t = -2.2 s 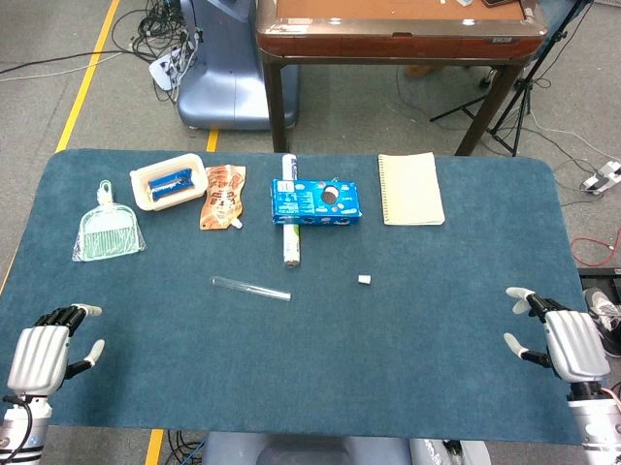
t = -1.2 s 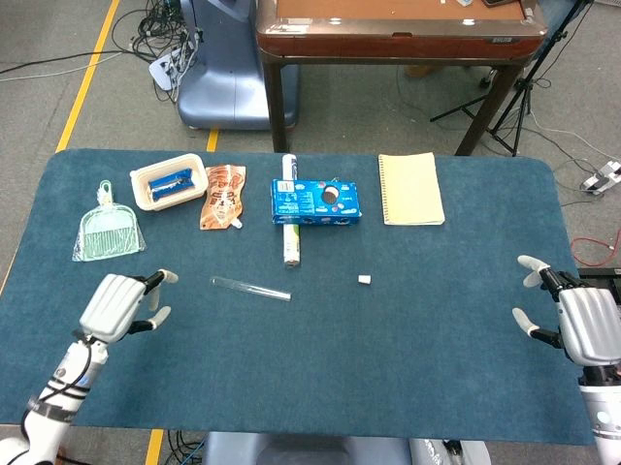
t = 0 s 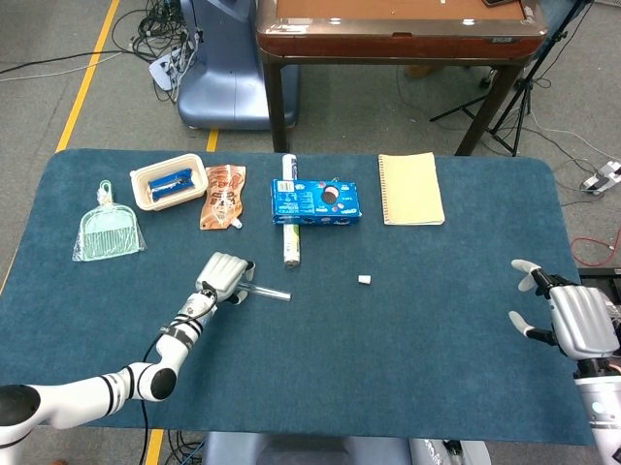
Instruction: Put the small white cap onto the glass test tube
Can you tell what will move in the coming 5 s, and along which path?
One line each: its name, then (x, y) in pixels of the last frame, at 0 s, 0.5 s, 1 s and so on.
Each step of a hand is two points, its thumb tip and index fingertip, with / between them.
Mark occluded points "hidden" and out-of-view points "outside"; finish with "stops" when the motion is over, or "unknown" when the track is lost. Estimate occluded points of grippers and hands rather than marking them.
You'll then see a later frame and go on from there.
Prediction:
glass test tube: (251, 289) (251, 289) (251, 289) (251, 289) (243, 292) (237, 295) (236, 299) (238, 304) stops
left robot hand: (244, 293)/(249, 277) (254, 295)/(258, 281) (255, 295)/(257, 282) (256, 295)/(256, 282) (249, 299)/(249, 285) (244, 303)/(243, 288) (243, 307)/(242, 292) (244, 312)/(244, 298) stops
right robot hand: (510, 313)/(513, 263) (515, 315)/(518, 264) (518, 316)/(521, 264) (506, 314)/(505, 263) (453, 301)/(446, 264) (407, 290)/(399, 267) (380, 285)/(376, 269) (372, 284)/(369, 268) (371, 281)/(368, 266) (363, 280)/(361, 265) (353, 278)/(351, 263)

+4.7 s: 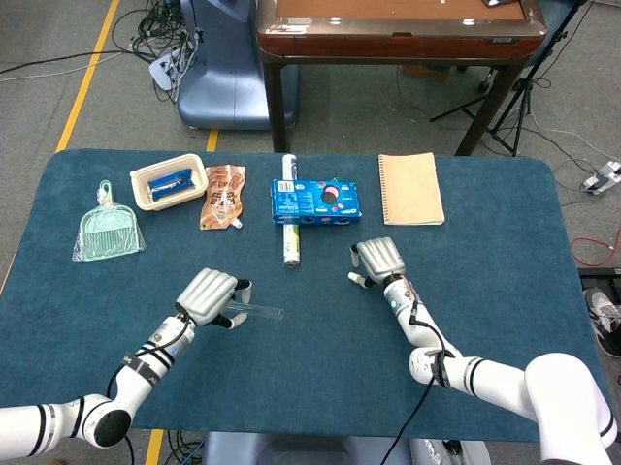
glass test tube: (239, 308) (237, 307) (239, 308) (239, 308) (238, 308) (236, 306) (235, 296) (242, 292) (256, 293) (264, 294) (265, 293)
small white cap: (354, 277) (351, 275) (349, 272) (349, 272) (350, 272) (350, 271) (350, 263) (339, 270) (326, 283) (317, 289) (314, 289)
left robot hand: (245, 315)/(245, 301) (244, 314)/(244, 300) (246, 316)/(246, 302) (245, 316)/(245, 302) (245, 316)/(245, 302) (243, 314)/(243, 300) (243, 303)/(242, 289) (252, 298)/(250, 284) (268, 299)/(267, 286) (278, 300)/(277, 286) (278, 299)/(278, 286)
right robot hand: (357, 279)/(356, 265) (350, 277)/(348, 262) (356, 278)/(352, 263) (351, 279)/(348, 265) (349, 279)/(347, 266) (349, 278)/(348, 265) (349, 270)/(349, 257) (338, 277)/(340, 264) (327, 290)/(327, 277) (317, 295)/(317, 282) (314, 296)/(314, 282)

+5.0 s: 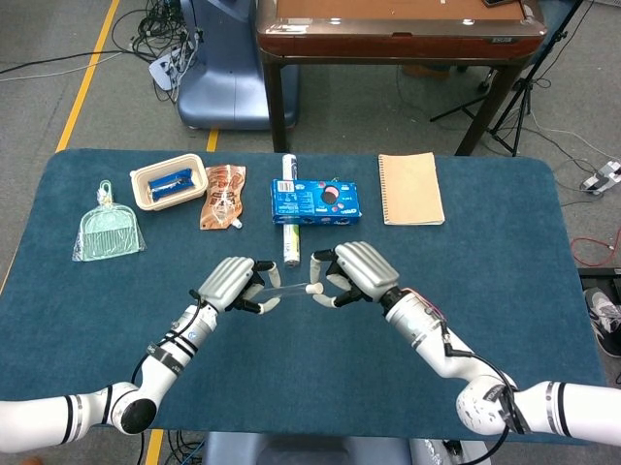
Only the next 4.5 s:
glass test tube: (265, 293) (264, 293) (262, 292) (260, 290) (255, 292) (255, 299) stops
small white cap: (314, 289) (308, 289) (305, 289) (304, 290) (297, 296) (294, 309) (300, 314) (300, 309) stops
left robot hand: (278, 299)/(278, 286) (278, 298)/(278, 285) (278, 297)/(277, 285) (276, 297)/(275, 284) (266, 299)/(265, 287) (259, 306)/(259, 294) (266, 311)/(266, 299) (265, 312)/(268, 297) (220, 304)/(224, 282) (158, 312)/(162, 284)
right robot hand: (314, 295)/(314, 282) (309, 296)/(308, 282) (304, 296)/(304, 282) (304, 297)/(304, 283) (325, 291)/(317, 256) (355, 283)/(342, 234) (372, 284)/(361, 234) (373, 285)/(362, 235) (429, 293)/(421, 245) (479, 309)/(478, 262)

